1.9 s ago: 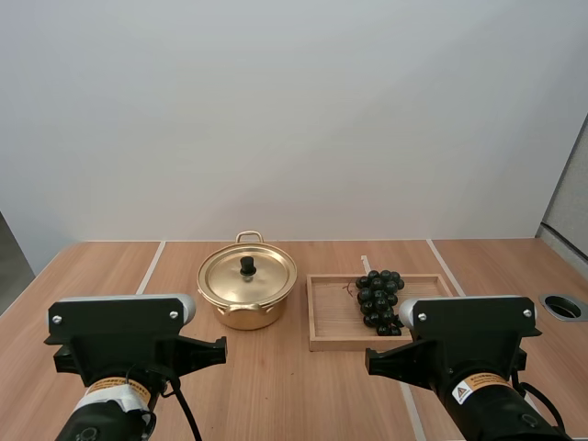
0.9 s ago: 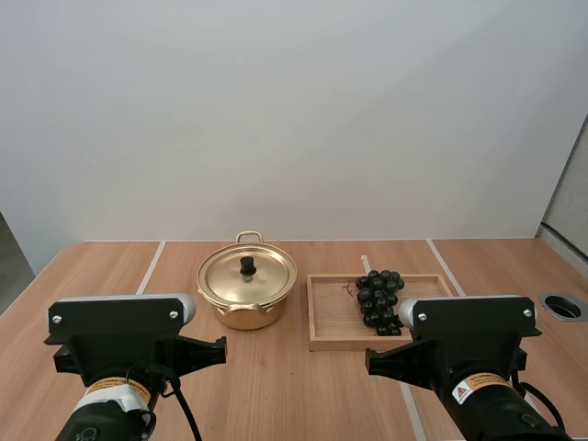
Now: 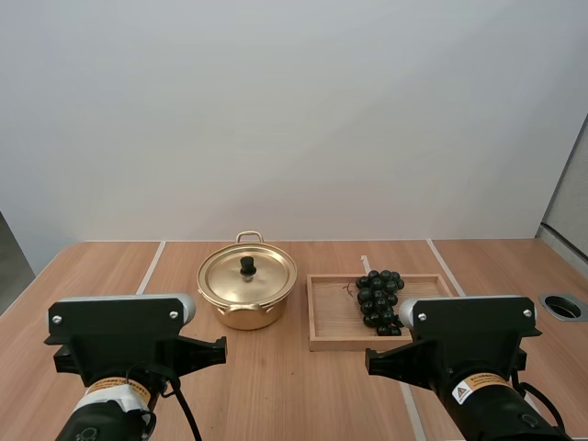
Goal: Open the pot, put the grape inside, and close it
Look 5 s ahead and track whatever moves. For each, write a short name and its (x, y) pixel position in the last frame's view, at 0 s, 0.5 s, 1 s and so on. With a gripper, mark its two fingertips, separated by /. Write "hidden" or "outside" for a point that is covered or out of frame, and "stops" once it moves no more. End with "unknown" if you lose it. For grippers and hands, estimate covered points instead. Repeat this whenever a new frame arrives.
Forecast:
robot's left gripper: (167, 312)/(167, 312) (167, 312)/(167, 312) (150, 246)/(150, 246) (140, 188)/(140, 188) (145, 194)/(145, 194) (146, 190)/(146, 190) (158, 171)/(168, 179) (197, 169)/(235, 198) (220, 215)/(252, 235) (239, 239)/(266, 263) (240, 247)/(268, 268)
robot's right gripper: (418, 323)/(418, 323) (418, 323)/(418, 323) (430, 271)/(430, 271) (436, 201)/(436, 201) (418, 182)/(418, 182) (419, 194)/(419, 194) (414, 196)/(425, 191) (394, 192)/(439, 172) (390, 191)/(436, 171) (384, 195)/(431, 177) (384, 198)/(430, 180)

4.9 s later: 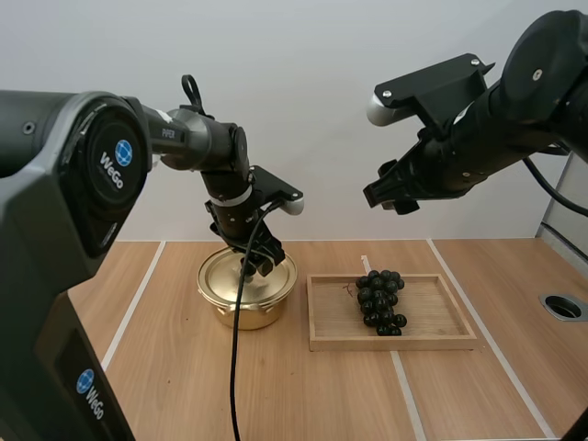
gold pot lid with black knob: (247, 274) (247, 274) (247, 274) (246, 274) (244, 274) (235, 207) (224, 123) (213, 40) (224, 27) stops
robot's left gripper: (240, 246)/(267, 268) (236, 253)/(265, 271) (241, 253)/(271, 270) (243, 256)/(268, 268) (243, 258)/(255, 264) (240, 182)/(254, 189) (222, 68)/(239, 78) (202, 8)/(225, 21) outside/(234, 8) stops
robot's right gripper: (384, 197)/(430, 179) (383, 200)/(429, 182) (383, 200)/(429, 182) (383, 200)/(429, 182) (383, 200)/(429, 182) (388, 216)/(433, 200) (383, 249)/(425, 235) (377, 263)/(417, 252) (372, 284)/(409, 274) (370, 305)/(406, 296) (360, 319)/(395, 312)

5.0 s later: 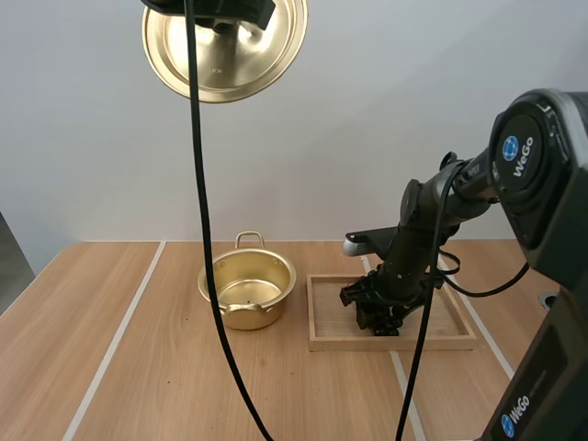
gold pot lid with black knob: (224, 27) (225, 28) (228, 28) (221, 13) (207, 2) (196, 0) (192, 0) (189, 0) (184, 0) (179, 0) (174, 0)
bunch of dark grapes: (380, 301) (380, 301) (374, 285) (362, 245) (324, 236) (278, 248) (253, 255) (248, 264) (247, 276) (245, 282) (242, 284)
robot's left gripper: outside/(235, 7) outside/(235, 9) outside/(237, 9) outside outside outside outside outside outside outside outside
robot's right gripper: (360, 319)/(395, 312) (364, 319)/(385, 315) (367, 302)/(386, 297) (368, 260)/(387, 253) (297, 243)/(313, 233) (270, 264)/(285, 254) (254, 267)/(268, 258) (248, 291)/(260, 282) (250, 305)/(262, 297) (250, 308)/(261, 300) (243, 291)/(265, 275)

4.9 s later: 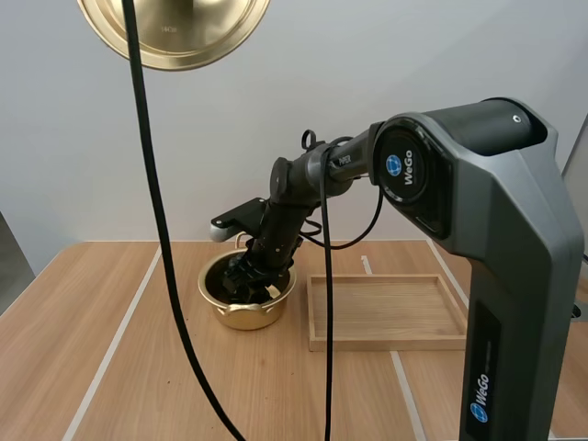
gold pot lid with black knob: (174, 0) (174, 0) (173, 0) (174, 0) (173, 1) (173, 1) (177, 5) (197, 49) (224, 135) (236, 208) (241, 249)
robot's left gripper: outside outside outside outside outside outside outside (185, 25)/(210, 37) (219, 117)/(237, 125) (233, 190)/(248, 196) (238, 232)/(251, 237)
robot's right gripper: (243, 295)/(265, 279) (240, 261)/(262, 244) (249, 240)/(249, 240) (251, 262)/(251, 262) (253, 275)/(253, 275) (252, 265)/(252, 264) (286, 200)/(286, 200) (382, 156)/(382, 156) (413, 135)/(413, 135) stops

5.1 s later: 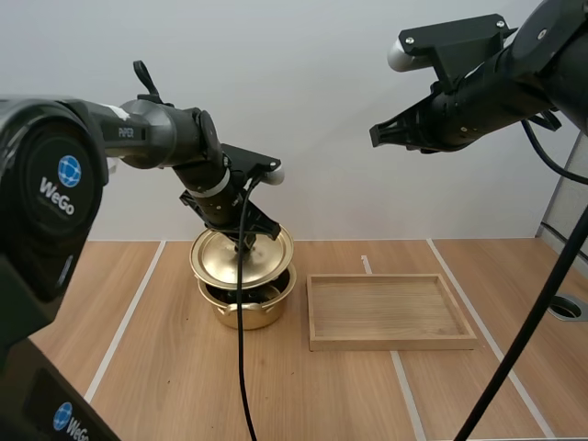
gold pot lid with black knob: (242, 255) (243, 262) (245, 268) (246, 274) stops
robot's left gripper: (238, 234)/(252, 239) (242, 249)/(254, 254) (242, 254)/(254, 259) (243, 259)/(256, 264) (243, 259)/(256, 263) (231, 235)/(265, 249) (221, 151)/(236, 158) (202, 80)/(202, 80) (166, 44)/(167, 44) (173, 169)/(173, 169) (188, 229)/(188, 229)
robot's right gripper: (412, 137)/(412, 137) (412, 137)/(412, 137) (412, 137)/(412, 137) (412, 137)/(412, 137) (412, 137)/(412, 137) (412, 137)/(412, 137) (412, 137)/(412, 137) (397, 145)/(397, 145) (383, 114)/(383, 114) (396, 204)/(396, 204) (394, 222)/(394, 222)

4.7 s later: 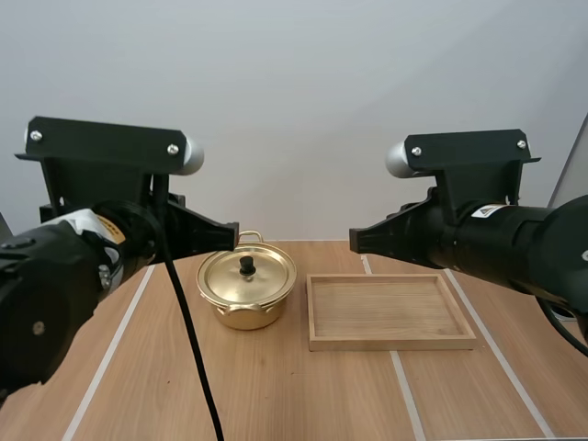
robot's left gripper: (181, 205)/(181, 205) (189, 238)/(189, 238) (168, 243)/(168, 243) (171, 282)/(171, 282) (176, 308)/(176, 308) (176, 308)/(176, 308) (176, 309)/(176, 309) (173, 301)/(173, 301) (173, 300)/(173, 300) (173, 300)/(173, 300) (174, 312)/(174, 312)
robot's right gripper: (394, 222)/(394, 222) (391, 234)/(391, 234) (391, 268)/(391, 268) (391, 266)/(391, 266) (392, 282)/(392, 282) (394, 297)/(394, 297) (388, 294)/(388, 294) (392, 283)/(392, 283) (422, 306)/(422, 306) (421, 319)/(421, 319) (420, 322)/(420, 322)

